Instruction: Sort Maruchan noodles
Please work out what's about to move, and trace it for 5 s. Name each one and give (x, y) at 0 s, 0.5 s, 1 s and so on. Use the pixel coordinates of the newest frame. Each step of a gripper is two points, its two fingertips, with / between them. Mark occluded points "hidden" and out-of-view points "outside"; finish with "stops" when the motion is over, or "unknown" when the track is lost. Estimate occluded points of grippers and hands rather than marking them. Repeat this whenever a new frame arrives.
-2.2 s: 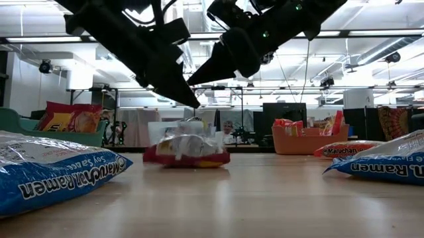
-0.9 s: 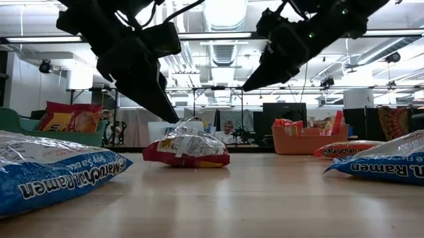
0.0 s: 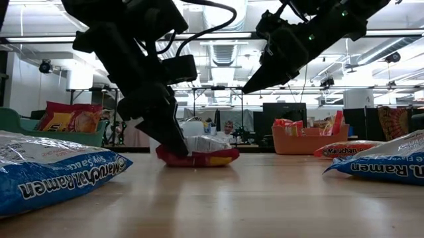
dark red and yellow noodle packet: (197, 152) (194, 133) (175, 66) (97, 78) (70, 102) (66, 114) (65, 118) (62, 119) (59, 121) stops
robot's left gripper: (184, 149)/(184, 153) (186, 135)/(186, 135) (164, 43)/(165, 43) (89, 65)/(89, 64) (72, 88)/(72, 88) (66, 103)/(69, 101) (61, 87)/(69, 85) (68, 97)/(73, 97) (30, 111)/(33, 113) (63, 94)/(66, 95) (160, 48)/(161, 47)
robot's right gripper: (243, 91)/(243, 91) (243, 91)/(243, 91) (243, 91)/(243, 91) (243, 91)/(243, 91) (243, 91)/(243, 91) (247, 97)/(247, 97) (248, 98)/(248, 98) (247, 97)/(247, 97) (247, 96)/(247, 96) (247, 96)/(247, 96) (267, 105)/(267, 105)

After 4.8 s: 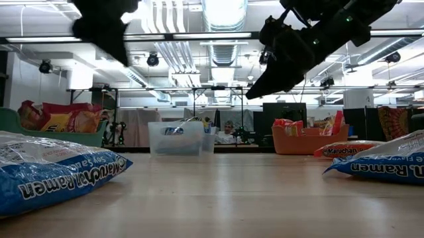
orange Maruchan ramen packet: (355, 150) (355, 150) (355, 150) (314, 152) (277, 152) (277, 152) (277, 152) (277, 152) (277, 152) (276, 152) (273, 151)
robot's left gripper: (127, 66)/(128, 66) (173, 49)/(172, 48) (178, 49)/(178, 48) (179, 55)/(179, 55) (202, 63)/(202, 63) (241, 99)/(243, 99) (254, 117)/(255, 117) (255, 114)/(257, 114) (257, 124)/(259, 125) (253, 145)/(254, 145) (247, 154)/(248, 155)
robot's right gripper: (247, 97)/(247, 97) (309, 108)/(309, 108) (358, 126)/(358, 126) (299, 139)/(299, 139) (291, 108)/(291, 108) (304, 113)/(304, 113) (306, 117)/(311, 121) (302, 116)/(313, 124) (300, 123)/(313, 138) (288, 130)/(302, 145) (271, 136)/(285, 154)

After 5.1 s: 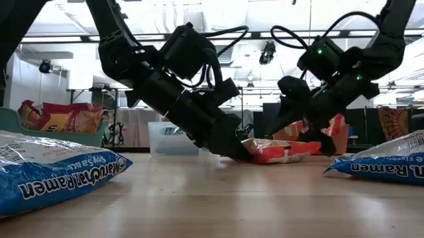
orange Maruchan ramen packet: (272, 151) (266, 148) (264, 147) (258, 133) (267, 139) (277, 148) (273, 148) (256, 149) stops
robot's left gripper: (246, 155)/(248, 156) (246, 154)/(248, 155) (247, 154)/(248, 154) (238, 131)/(239, 132) (224, 74)/(224, 74) (209, 70)/(210, 70) (210, 68)/(211, 68) (209, 72)/(209, 72) (209, 72)/(209, 72) (208, 82)/(207, 82) (233, 141)/(234, 142)
robot's right gripper: (267, 136)/(280, 155) (256, 135)/(265, 152) (258, 140)/(261, 145) (256, 118)/(257, 122) (255, 73)/(256, 75) (291, 94)/(291, 94) (301, 140)/(301, 140) (286, 123)/(286, 123) (282, 118)/(289, 124) (270, 111)/(289, 127) (272, 121)/(291, 139)

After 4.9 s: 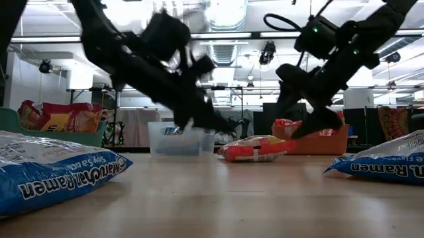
orange Maruchan ramen packet: (256, 149) (256, 149) (252, 147) (249, 147) (245, 147) (245, 147) (244, 145) (246, 134) (267, 102) (297, 72) (320, 95)
robot's left gripper: (232, 127)/(233, 128) (230, 153)/(230, 154) (227, 156)/(227, 157) (227, 155)/(227, 157) (227, 156)/(227, 157) (228, 155)/(228, 156) (231, 148)/(232, 150) (224, 123)/(225, 125) (207, 75)/(208, 75) (199, 64)/(199, 63) (199, 64)/(199, 63)
robot's right gripper: (272, 120)/(291, 137) (270, 127)/(289, 145) (251, 137)/(270, 156) (242, 130)/(258, 150) (230, 140)/(247, 158) (232, 142)/(243, 155) (235, 143)/(239, 149) (238, 129)/(240, 132) (259, 95)/(261, 98) (292, 73)/(295, 74) (315, 95)/(318, 95)

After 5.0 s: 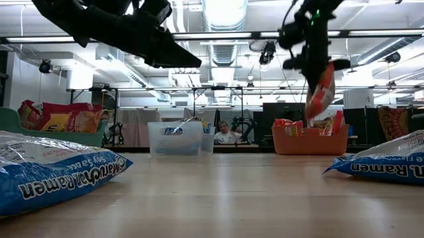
orange Maruchan ramen packet: (320, 95) (318, 120) (317, 124) (317, 126) stops
blue Maruchan ramen packet: (399, 160) (399, 160) (399, 160) (399, 160) (399, 160) (399, 160) (399, 160) (399, 160) (399, 160) (390, 160) (366, 159)
robot's right gripper: (315, 95)/(318, 95) (312, 123)/(314, 122) (308, 130)/(312, 129) (308, 123)/(314, 121) (300, 113)/(303, 113) (305, 121)/(305, 121) (308, 127)/(308, 127) (299, 103)/(299, 103) (289, 82)/(289, 82) (395, 103)/(395, 103) (343, 144)/(343, 144)

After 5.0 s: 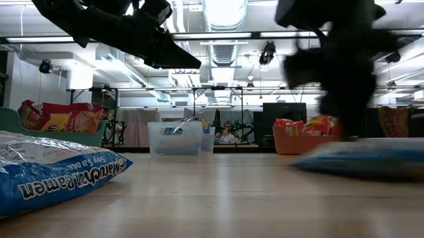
blue Maruchan ramen packet: (366, 159) (313, 156) (260, 153) (249, 153) (249, 153) (246, 151) (244, 151) (244, 151) (245, 151) (250, 151) (255, 150)
robot's left gripper: (199, 65)/(199, 64) (199, 65)/(199, 63) (199, 64)/(200, 61) (207, 87)/(208, 83) (204, 101)/(207, 95) (212, 116)/(217, 109) (204, 143)/(218, 130) (201, 156)/(218, 142) (205, 154)/(221, 138) (221, 154)/(237, 140) (228, 148)/(230, 146)
robot's right gripper: (343, 144)/(343, 144) (258, 60)/(258, 60) (257, 97)/(257, 97) (264, 111)/(264, 111) (269, 140)/(269, 140) (272, 168)/(272, 168) (273, 178)/(273, 178) (273, 177)/(273, 177) (273, 177)/(273, 177) (271, 175)/(271, 175) (267, 158)/(267, 158)

